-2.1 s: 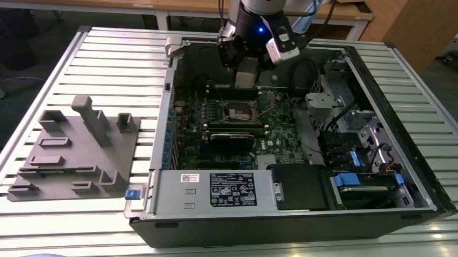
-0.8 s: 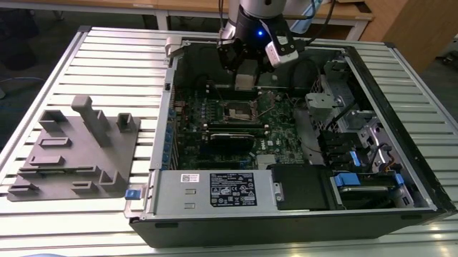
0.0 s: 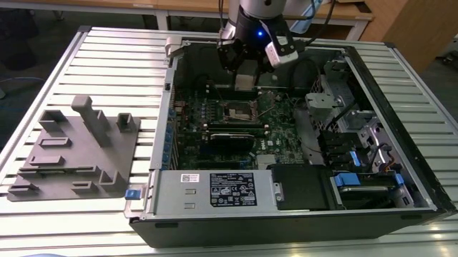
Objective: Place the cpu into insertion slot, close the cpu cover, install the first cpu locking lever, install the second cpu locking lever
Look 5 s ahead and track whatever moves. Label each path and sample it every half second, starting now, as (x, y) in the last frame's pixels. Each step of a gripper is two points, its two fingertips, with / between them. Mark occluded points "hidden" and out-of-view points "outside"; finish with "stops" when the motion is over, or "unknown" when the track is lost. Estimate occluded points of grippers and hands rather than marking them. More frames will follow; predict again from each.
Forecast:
gripper: (254, 89)/(236, 88) (254, 89)/(236, 89) (254, 90)/(236, 89) (254, 91)/(236, 89) (255, 92)/(237, 89) (255, 93)/(237, 89) (255, 94)/(238, 89) (256, 95)/(239, 89) stops

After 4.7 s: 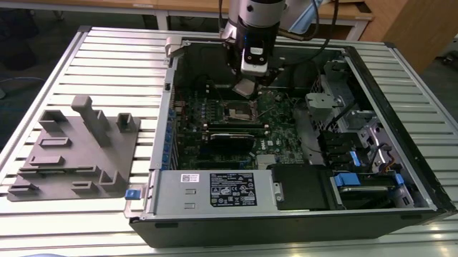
gripper: (256, 97)/(241, 89) (256, 98)/(242, 89) (256, 99)/(243, 89) (256, 100)/(244, 89) (256, 101)/(245, 89) (256, 101)/(246, 89) (255, 102)/(247, 90) (255, 103)/(248, 90) stops

